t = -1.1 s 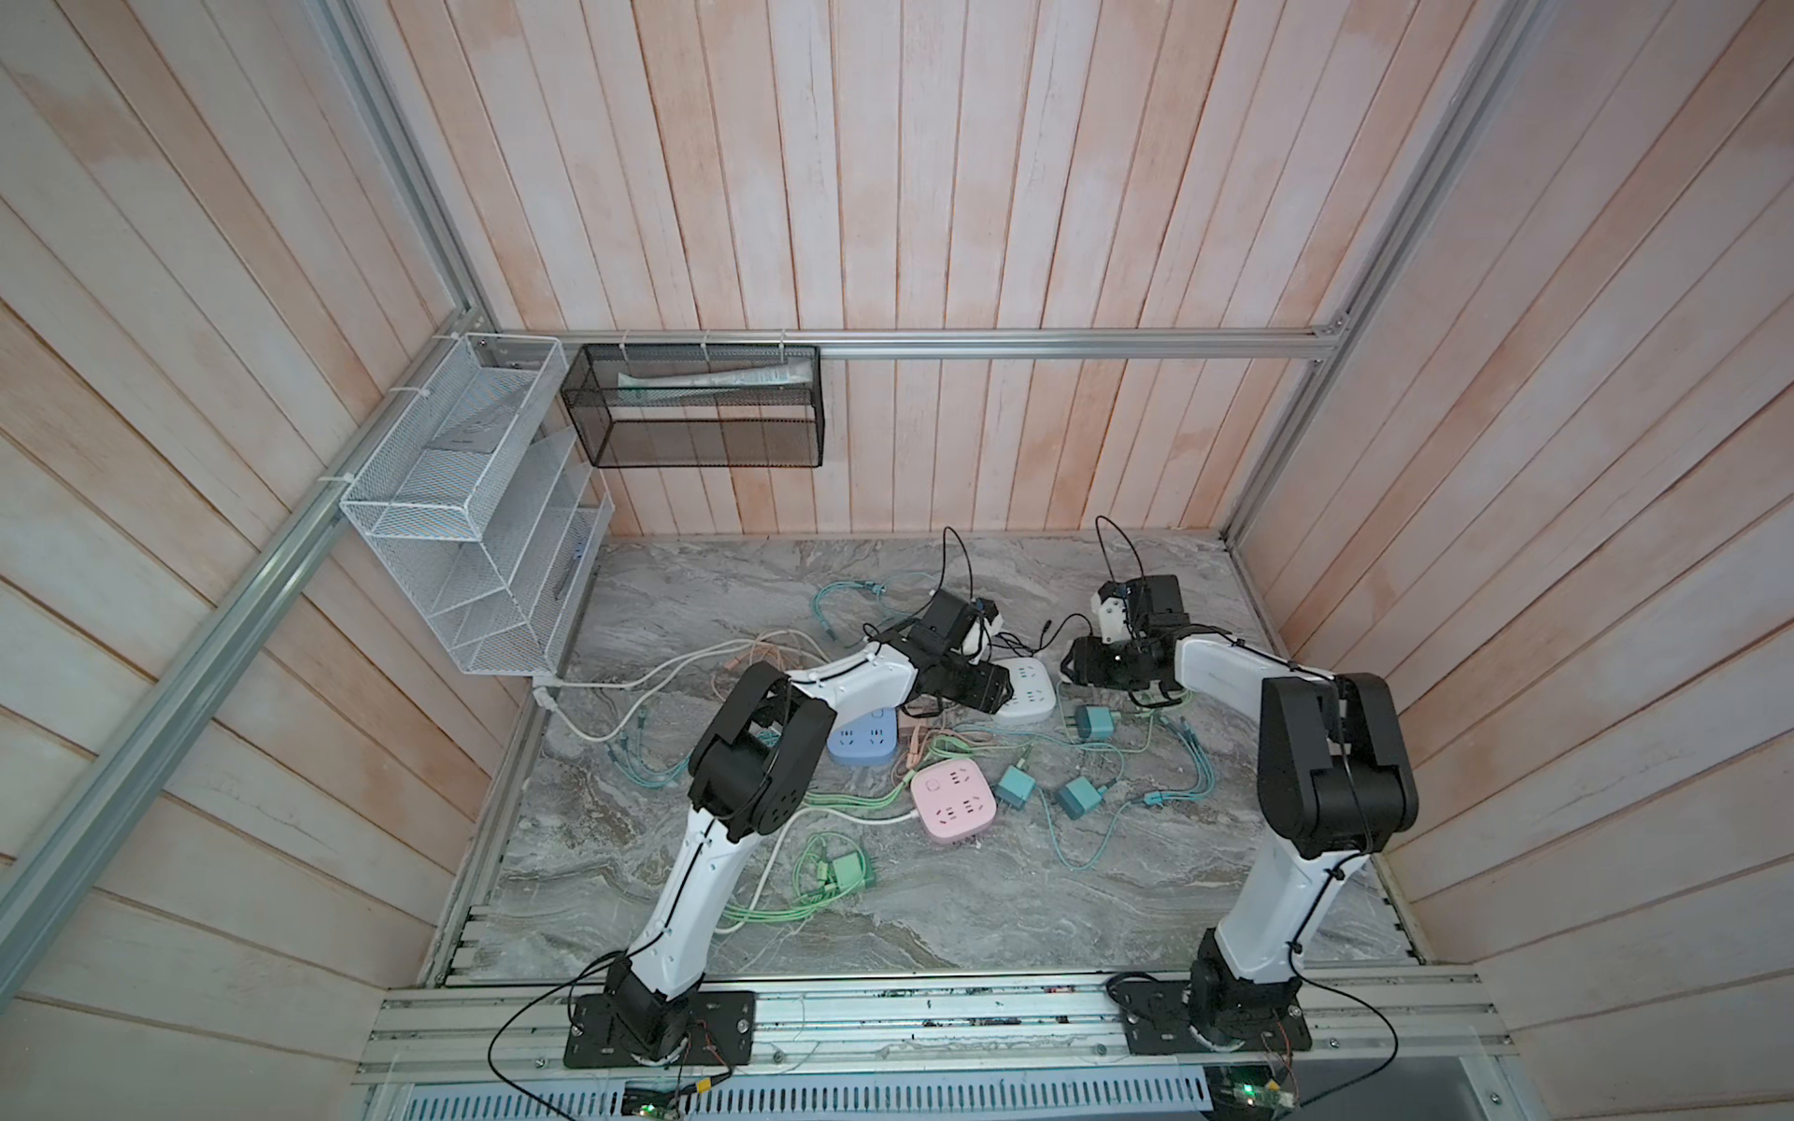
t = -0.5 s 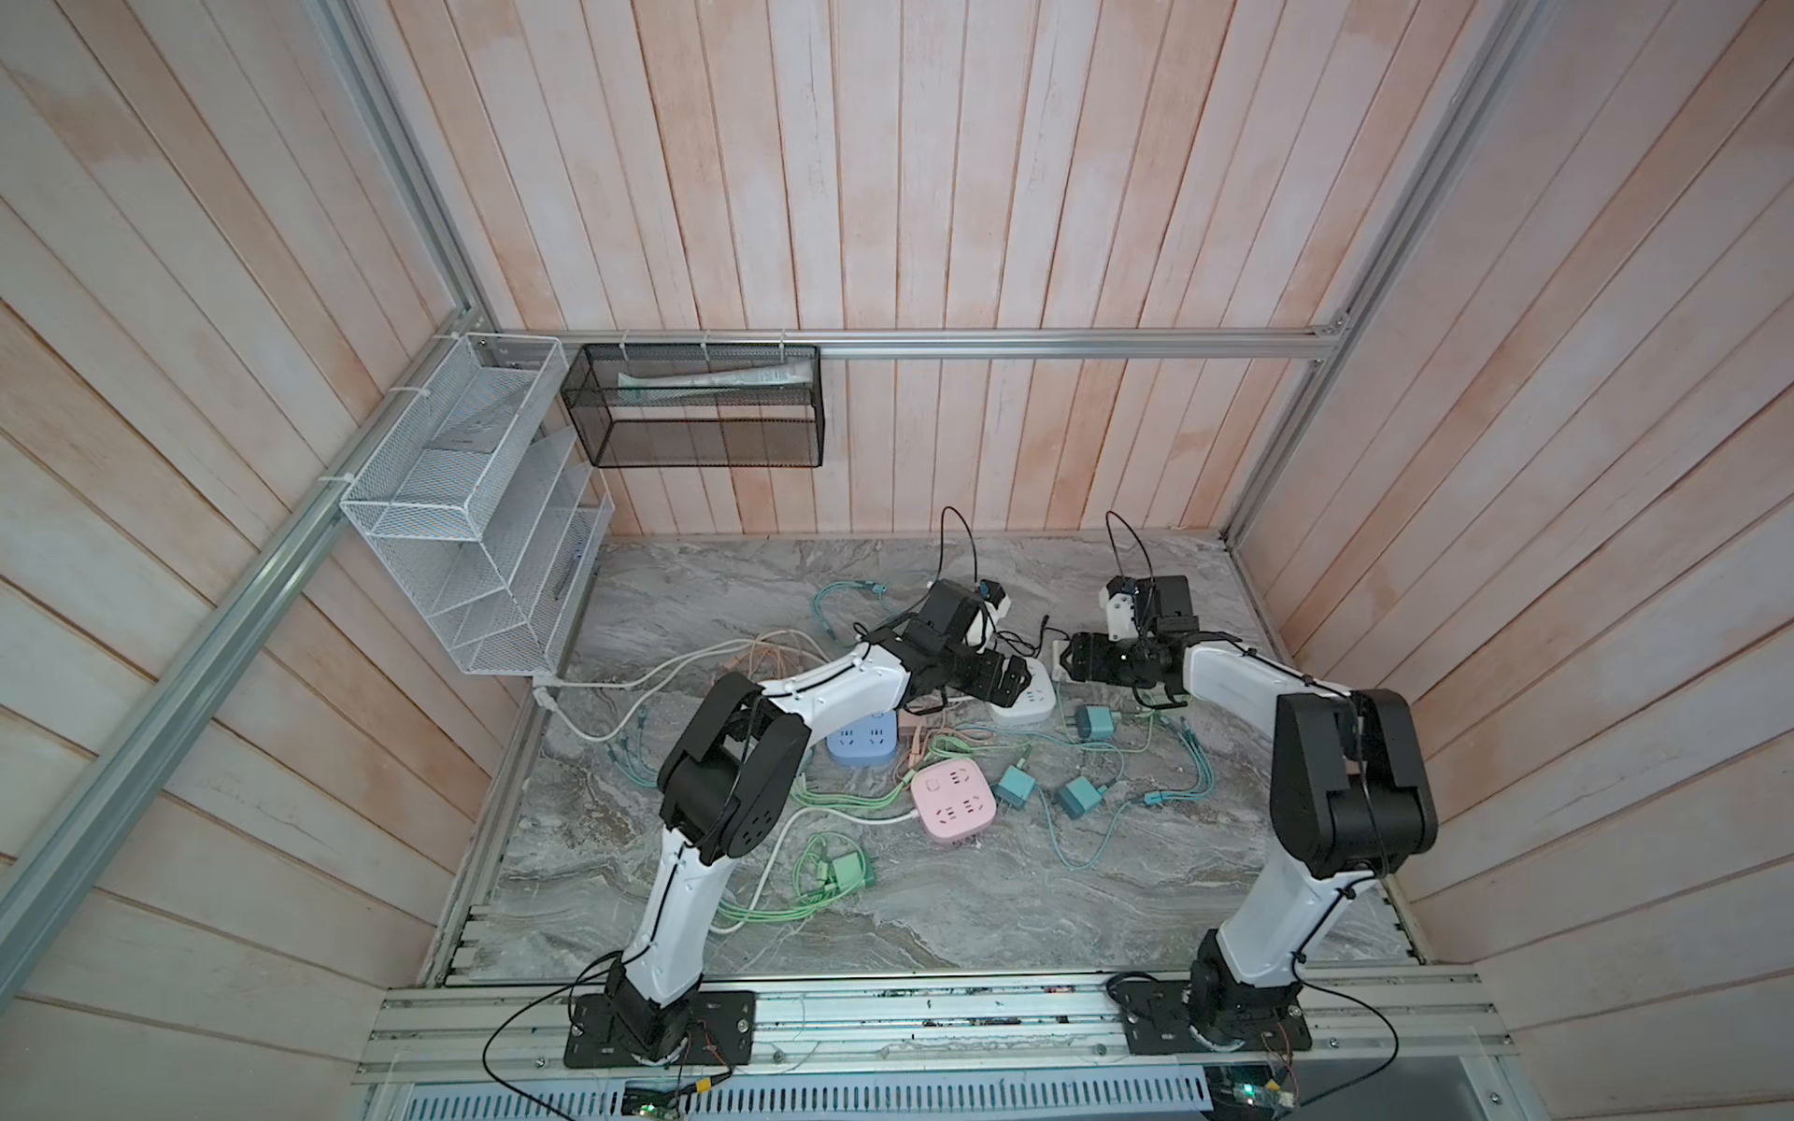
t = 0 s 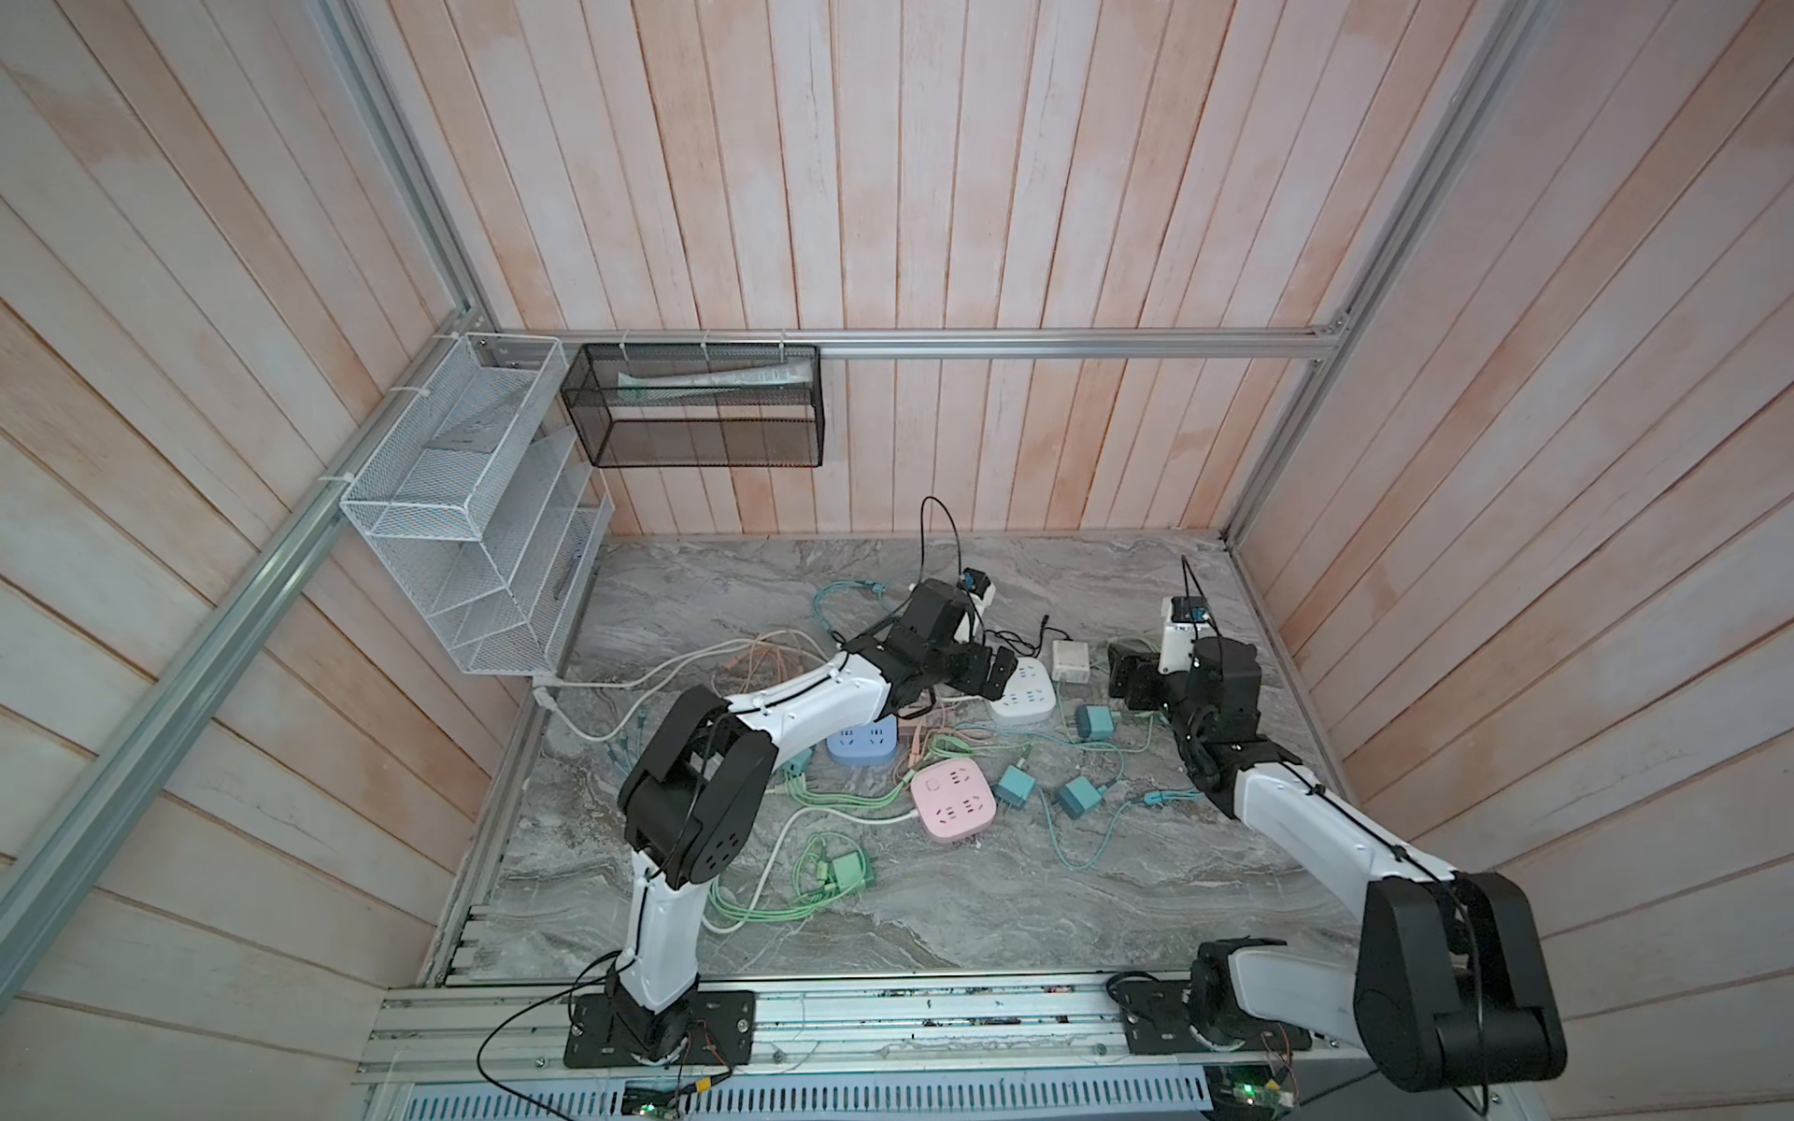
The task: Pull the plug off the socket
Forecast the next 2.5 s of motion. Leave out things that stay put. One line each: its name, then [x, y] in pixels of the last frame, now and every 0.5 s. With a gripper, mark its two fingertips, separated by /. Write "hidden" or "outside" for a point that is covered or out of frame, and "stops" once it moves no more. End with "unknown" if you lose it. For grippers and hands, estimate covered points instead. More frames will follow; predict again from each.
left gripper: [1012, 653]/[973, 639] [959, 653]/[911, 642] [867, 651]/[803, 651] [758, 670]/[672, 685] [715, 671]/[619, 693] [718, 665]/[621, 689]
right gripper: [1110, 650]/[1155, 645] [1155, 681]/[1233, 687] [1156, 680]/[1240, 694] [1145, 675]/[1233, 687] stops

